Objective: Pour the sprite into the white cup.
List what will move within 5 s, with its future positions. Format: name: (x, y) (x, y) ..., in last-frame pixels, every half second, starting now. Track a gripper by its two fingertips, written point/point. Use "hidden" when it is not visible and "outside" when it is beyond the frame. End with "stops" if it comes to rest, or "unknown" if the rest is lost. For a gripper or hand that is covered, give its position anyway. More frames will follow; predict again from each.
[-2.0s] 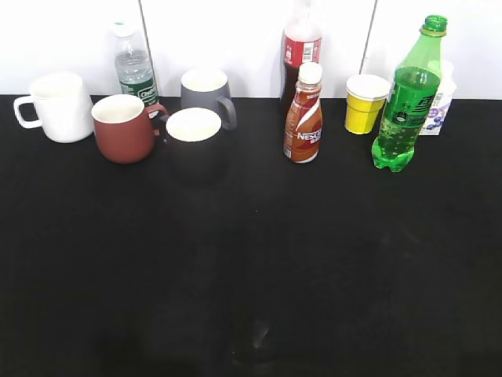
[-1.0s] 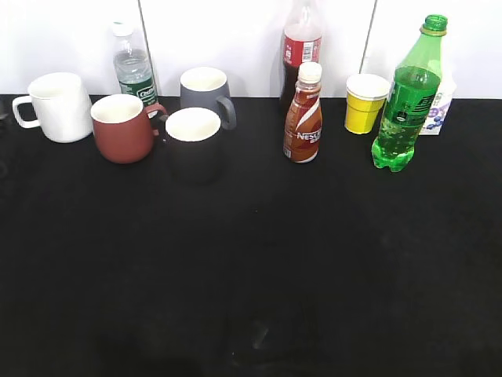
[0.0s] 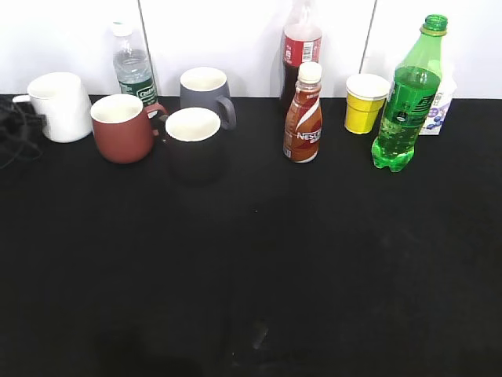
white mug: (59, 108) (48, 94) (56, 98) (123, 115) (127, 119) (128, 124) (139, 139) (144, 155) stops
green Sprite bottle: (409, 98) (409, 98) (409, 98) (409, 98) (412, 91) (408, 54) (257, 60) (229, 66) (230, 66) (229, 62) (228, 58)
robot's left gripper: (2, 108)/(30, 107) (14, 90)/(18, 90) (5, 73)/(9, 73) (85, 86)/(89, 87) (90, 88)/(94, 89) (90, 90)/(95, 91) (111, 107)/(115, 108) (118, 115)/(122, 117) (118, 116)/(122, 118) (119, 116)/(123, 118) (119, 112)/(122, 114)
robot's right gripper: outside outside outside (401, 150)/(444, 146) (376, 120)/(412, 117) (367, 58)/(397, 47) (253, 75)/(263, 41) (261, 59)/(262, 23) (268, 48)/(267, 12) (271, 35)/(269, 1) (271, 33)/outside

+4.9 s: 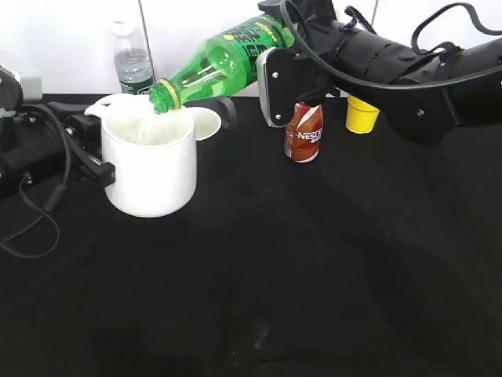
white mug: (147, 158) (144, 156) (56, 66) (52, 73) (67, 105) stops
green Sprite bottle: (228, 59) (227, 52) (269, 6) (281, 9) (282, 9) (313, 14) (379, 63) (416, 91) stops
robot's left gripper: (119, 112)/(123, 114) (115, 111)/(119, 113) (5, 31)/(10, 30) (11, 66)/(15, 66) (32, 101)/(40, 99) outside/(11, 119) (21, 85)/(46, 87) (22, 135)/(52, 137) outside outside outside
robot's right gripper: (271, 33)/outside (270, 31)/outside (257, 19)/outside (256, 17)/(284, 2) (256, 17)/(284, 3) (301, 17)/(329, 7) (392, 111)/(417, 109) (389, 125)/(428, 123) outside outside outside

